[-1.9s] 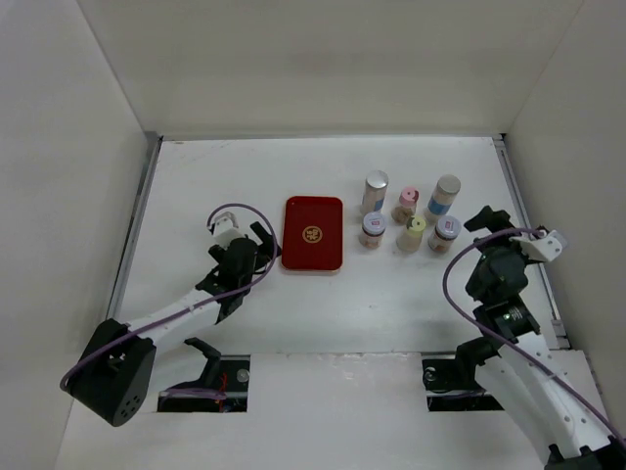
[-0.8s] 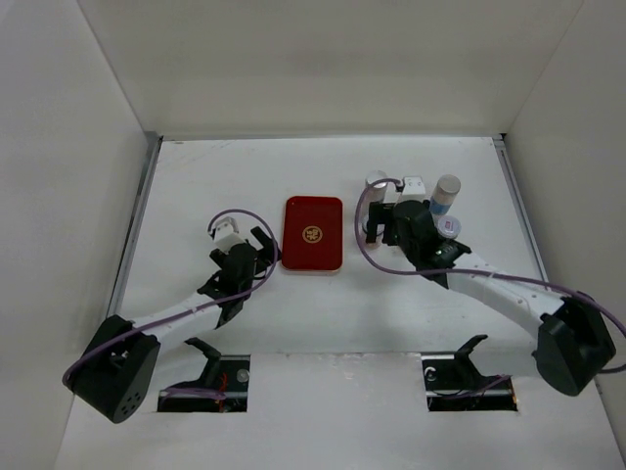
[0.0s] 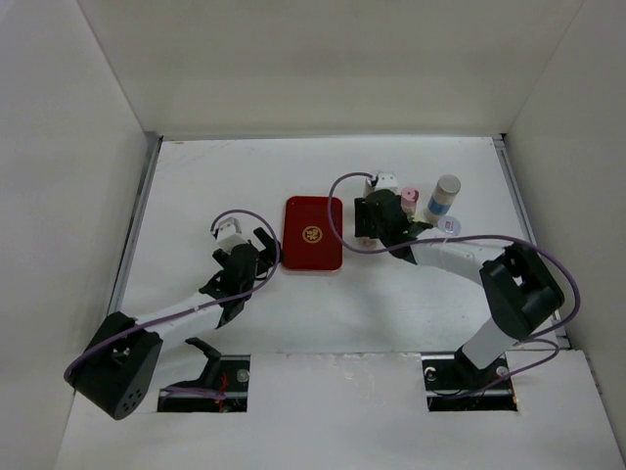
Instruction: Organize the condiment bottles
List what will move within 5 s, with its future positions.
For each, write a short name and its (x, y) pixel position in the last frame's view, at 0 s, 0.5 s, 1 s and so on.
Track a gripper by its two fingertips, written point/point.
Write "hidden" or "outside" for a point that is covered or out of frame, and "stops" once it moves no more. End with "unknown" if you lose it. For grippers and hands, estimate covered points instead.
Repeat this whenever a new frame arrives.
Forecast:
short white-lidded jar with red label: (369, 229) (309, 193) (296, 206) stops
tall white bottle with silver cap: (374, 194) (374, 194) (374, 194) (374, 194) (372, 194) (361, 194) (335, 195) (324, 198) stops
yellow-capped shaker: hidden (411, 233) (411, 233) (411, 233) (411, 233) (411, 233) (411, 233) (411, 233) (411, 233) (411, 233) (389, 229)
robot's right gripper: (358, 222)/(380, 220) (299, 188)/(322, 184) (286, 201)/(308, 196) (297, 177)/(328, 173) (357, 166)/(389, 169) (361, 181)/(382, 182) (322, 187)/(344, 185) (309, 188)/(334, 185) (358, 178)/(390, 180) (399, 214)/(429, 220) (388, 215)/(406, 218)

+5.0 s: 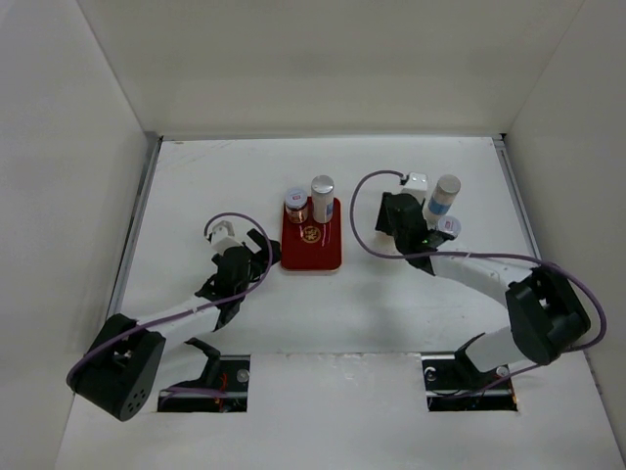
yellow-capped shaker: (387, 228) (306, 223) (298, 229) stops
tall silver-capped bottle with blue label: (442, 198) (442, 198) (442, 198) (442, 198) (442, 198) (439, 181) (369, 196) (314, 237) (296, 245) stops
robot's right gripper: (382, 213)/(400, 215) (290, 207)/(308, 204) (282, 219)/(309, 212) (371, 187)/(401, 191) (430, 176)/(461, 188) (443, 175)/(465, 183) (372, 173)/(396, 174) (306, 234)/(328, 227) (282, 239)/(304, 231) (282, 239)/(304, 230) (301, 228)/(334, 219)

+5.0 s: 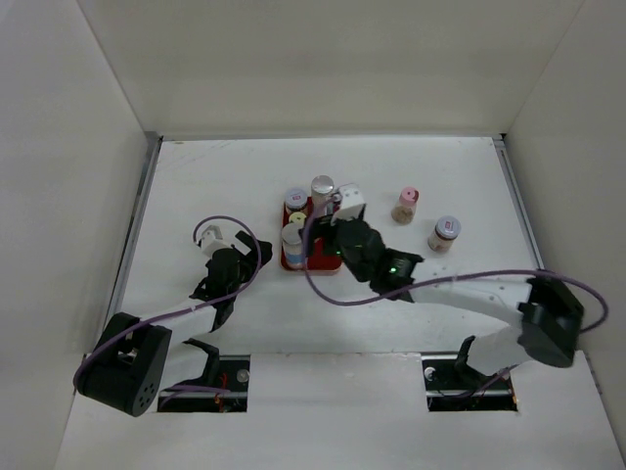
short white-lidded jar with pale label: (444, 234) (444, 234) (439, 232) (390, 233) (341, 228) (329, 226) stops
pink-capped shaker: (405, 205) (405, 205) (405, 205) (405, 205) (405, 205) (405, 205) hidden (405, 205) (374, 220) (331, 248) (325, 251)
robot's right gripper: (301, 228)/(334, 218) (449, 209)/(478, 228) (434, 219)/(462, 234) (390, 232)/(413, 236) (321, 215)/(344, 214) (316, 221)/(340, 220) (355, 202)/(384, 206) (398, 189)/(425, 195) (383, 206)/(402, 208) (324, 235)/(342, 233) (312, 236)/(343, 230)

